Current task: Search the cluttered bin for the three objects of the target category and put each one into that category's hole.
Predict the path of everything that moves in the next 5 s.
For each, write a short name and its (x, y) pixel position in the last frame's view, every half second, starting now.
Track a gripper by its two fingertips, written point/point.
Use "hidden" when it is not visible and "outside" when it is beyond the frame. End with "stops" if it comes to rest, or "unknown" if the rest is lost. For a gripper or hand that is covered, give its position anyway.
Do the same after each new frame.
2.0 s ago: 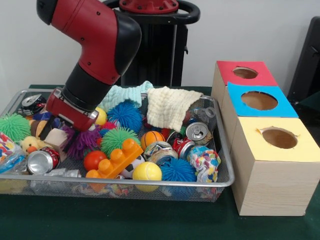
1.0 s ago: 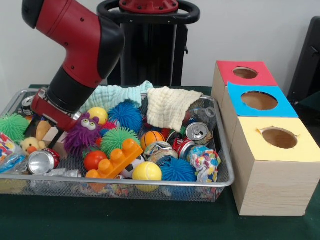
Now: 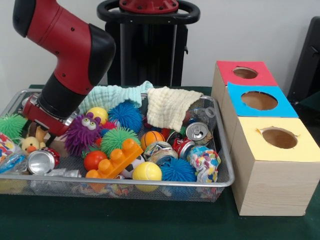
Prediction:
yellow plush duck: (31, 148) (31, 149) (32, 152) (32, 152) (37, 151) (40, 148) (40, 146) stops
crushed red soda can: (43, 161) (44, 161) (46, 161) (46, 161) (48, 161) (49, 161) (51, 161) stops
gripper: (34, 150)/(18, 141) (26, 147)/(26, 147) (25, 148)/(25, 148) (25, 148)/(25, 148) (31, 146)/(31, 146) (42, 138)/(42, 138) (49, 131)/(49, 131) (56, 120)/(56, 120) (61, 119)/(61, 119) (70, 134)/(70, 134) (71, 134)/(71, 134)

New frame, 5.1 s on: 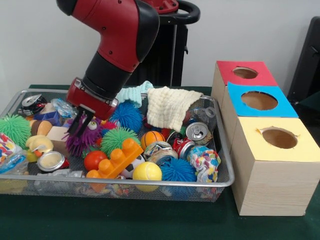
gripper: (70, 133)/(70, 133) (65, 128)/(65, 128) (70, 126)/(53, 117) (71, 128)/(53, 119) (74, 139)/(56, 130) (72, 136)/(55, 128) (64, 131)/(48, 122) (56, 131)/(41, 121) (50, 132)/(36, 122) (54, 138)/(39, 128) (57, 141)/(41, 132)

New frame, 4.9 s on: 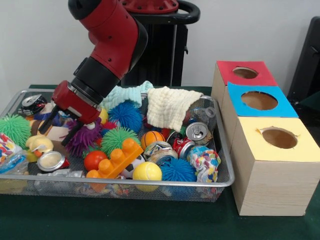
yellow plush duck: (39, 145) (39, 145) (39, 145) (39, 146) (39, 146) (39, 147) (39, 149) (39, 151) (39, 150) (39, 148) (46, 141)
gripper: (57, 141)/(41, 132) (57, 144)/(42, 135) (53, 144)/(38, 135) (52, 145)/(37, 135) (49, 147)/(35, 137) (46, 150)/(32, 139) (45, 152)/(31, 142) (36, 148)/(36, 148) (35, 148)/(35, 148) (36, 144)/(36, 144) (41, 139)/(41, 139)

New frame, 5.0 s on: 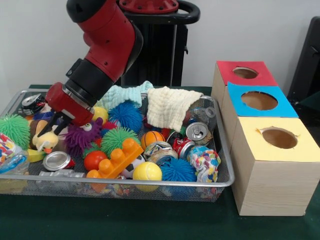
yellow plush duck: (46, 141) (55, 123) (63, 110) (74, 113) (103, 110) (123, 100) (108, 74) (113, 51) (134, 31) (172, 17) (206, 18)
purple spiky toy with eyes: (82, 136) (81, 134) (81, 134) (83, 135) (88, 133) (85, 132) (82, 134) stops
gripper: (41, 139)/(41, 139) (50, 120)/(50, 120) (57, 107)/(57, 107) (68, 113)/(68, 113) (101, 112)/(101, 112) (121, 101)/(121, 101) (104, 77)/(104, 77) (104, 49)/(104, 49) (128, 31)/(128, 31) (171, 16)/(171, 16) (209, 15)/(209, 15)

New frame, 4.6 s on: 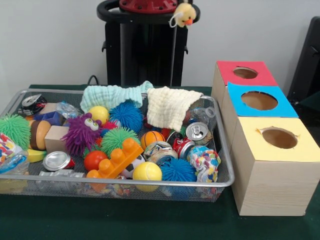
yellow plush duck: (185, 14) (215, 19) (228, 25) (224, 37) (230, 50) (226, 60) (222, 65) (222, 66) (218, 62) (208, 60) (210, 60)
gripper: (182, 15)/(182, 15) (219, 17)/(219, 17) (225, 25)/(225, 25) (220, 37)/(220, 37) (226, 49)/(226, 49) (224, 60)/(224, 60) (214, 65)/(214, 65) (218, 66)/(218, 66) (213, 62)/(213, 62) (203, 60)/(203, 60) (205, 60)/(205, 60)

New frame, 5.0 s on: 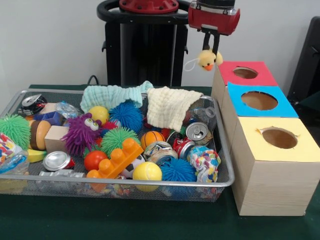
yellow plush duck: (210, 60) (225, 60) (245, 62) (257, 66) (254, 67) (248, 67) (244, 67) stops
gripper: (206, 60)/(206, 60) (223, 60)/(223, 60) (245, 62)/(245, 62) (255, 66)/(255, 66) (249, 67)/(249, 67) (242, 65)/(242, 65) (240, 66)/(240, 66) (239, 66)/(239, 66) (242, 68)/(234, 66) (243, 70)/(228, 66) (243, 70)/(228, 66)

